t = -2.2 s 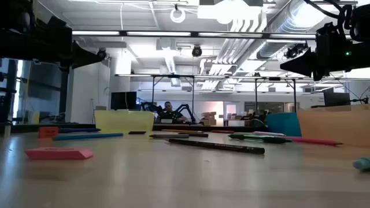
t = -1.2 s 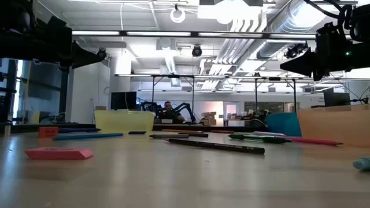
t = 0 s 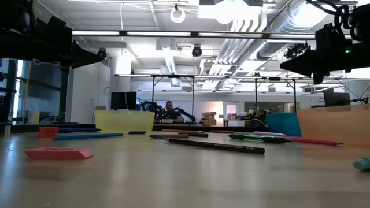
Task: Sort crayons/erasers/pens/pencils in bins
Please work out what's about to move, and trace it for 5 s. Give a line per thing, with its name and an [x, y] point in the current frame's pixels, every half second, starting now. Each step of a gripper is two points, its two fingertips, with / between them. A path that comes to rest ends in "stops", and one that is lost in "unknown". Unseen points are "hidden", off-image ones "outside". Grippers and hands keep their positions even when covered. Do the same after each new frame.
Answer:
pink pen: [306, 140] [306, 140] [306, 140] [306, 140] [306, 140] [306, 140] [306, 140] [306, 140] [302, 131] [295, 116] [279, 97]
robot's right gripper: [279, 68]/[279, 68] [285, 28]/[285, 28] [266, 40]/[266, 40] [252, 53]/[252, 53] [261, 90]/[261, 90] [272, 126]/[272, 126] [265, 135]/[271, 135] [266, 140]/[272, 140] [268, 139]/[269, 139] [258, 114]/[258, 114] [246, 79]/[246, 79]

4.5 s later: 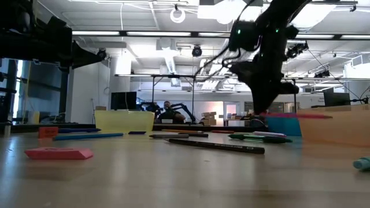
pink pen: [295, 116] [279, 97] [273, 91] [282, 103] [287, 110] hidden hidden hidden hidden hidden hidden
robot's left gripper: [102, 60]/[102, 60] [102, 60]/[102, 60] [102, 60]/[102, 60] [102, 60]/[102, 60] [102, 60]/[102, 60] [102, 60]/[102, 60] [102, 60]/[102, 60] [102, 60]/[102, 60] [102, 57]/[102, 57] [110, 54]/[110, 54] [129, 64]/[129, 64]
robot's right gripper: [258, 114]/[258, 114] [246, 79]/[246, 79] [265, 76]/[265, 76] [276, 96]/[276, 96] [281, 111]/[282, 111] [280, 114]/[281, 114] [279, 114]/[282, 113] [246, 85]/[246, 85] [240, 76]/[240, 76] [236, 66]/[236, 66] [235, 63]/[235, 63]

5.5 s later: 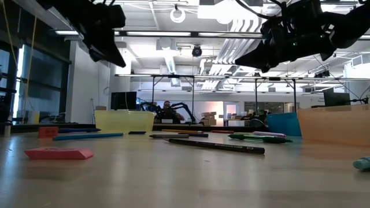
red-orange eraser: [48, 132] [48, 132] [48, 132] [47, 132] [53, 128] [89, 99] [133, 72] [147, 84] hidden hidden hidden
robot's left gripper: [124, 67]/[124, 67] [74, 86]/[74, 85] [54, 107]/[61, 105] [45, 128]/[55, 127] [44, 137]/[48, 136] [103, 96]/[103, 96] [139, 60]/[139, 60] [144, 94]/[144, 94] [134, 116]/[134, 116] [132, 119]/[134, 119] [132, 117]/[137, 118]
robot's right gripper: [234, 63]/[234, 63] [235, 52]/[235, 52] [236, 48]/[236, 48] [236, 48]/[236, 48] [236, 48]/[236, 48] [236, 51]/[236, 51] [236, 50]/[236, 50] [236, 53]/[236, 53] [237, 55]/[237, 55] stops

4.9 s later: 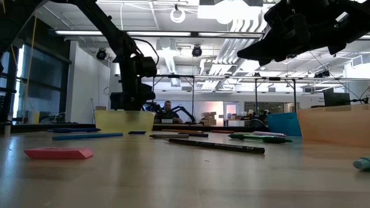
robot's left gripper: [132, 118]/[136, 119] [133, 110]/[138, 111] [127, 108]/[136, 112] [131, 106]/[134, 110] [133, 110]/[135, 111] [130, 106]/[134, 111] [136, 98]/[136, 98] [109, 87]/[109, 87] [86, 109]/[86, 109] [79, 118]/[83, 118] [78, 123]/[82, 124]

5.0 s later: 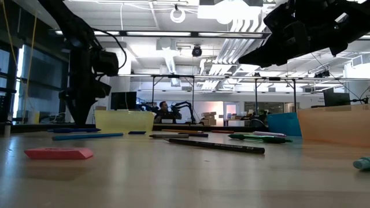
dark blue pen: [75, 130] [75, 130] [80, 131] [83, 124] [90, 99] hidden hidden hidden hidden hidden hidden
robot's left gripper: [78, 123]/[82, 124] [75, 128]/[78, 130] [76, 133]/[77, 133] [80, 125]/[80, 125] [90, 90]/[90, 90] [22, 57]/[23, 57] outside outside outside outside outside

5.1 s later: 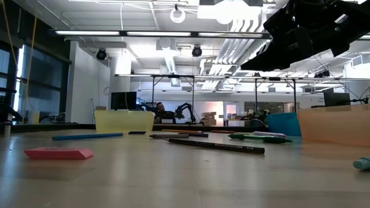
dark purple crayon: [194, 135] [194, 135] [194, 135] [194, 135] [194, 135] [194, 135] [194, 135] [195, 135] [197, 135] [216, 115] [232, 88]
robot's left gripper: outside outside [30, 13]/[30, 13] [131, 53]/[131, 53] [128, 58]/[128, 58] [131, 64]/[131, 64] [131, 67]/[131, 67] stops
robot's right gripper: [241, 69]/[241, 69] [241, 69]/[241, 69] [241, 68]/[240, 68] [239, 72]/[239, 72] [234, 65]/[234, 65] [220, 78]/[220, 78] [199, 116]/[204, 116] [199, 135]/[204, 135] [208, 138]/[208, 138] [217, 118]/[218, 118] [285, 73]/[286, 73]

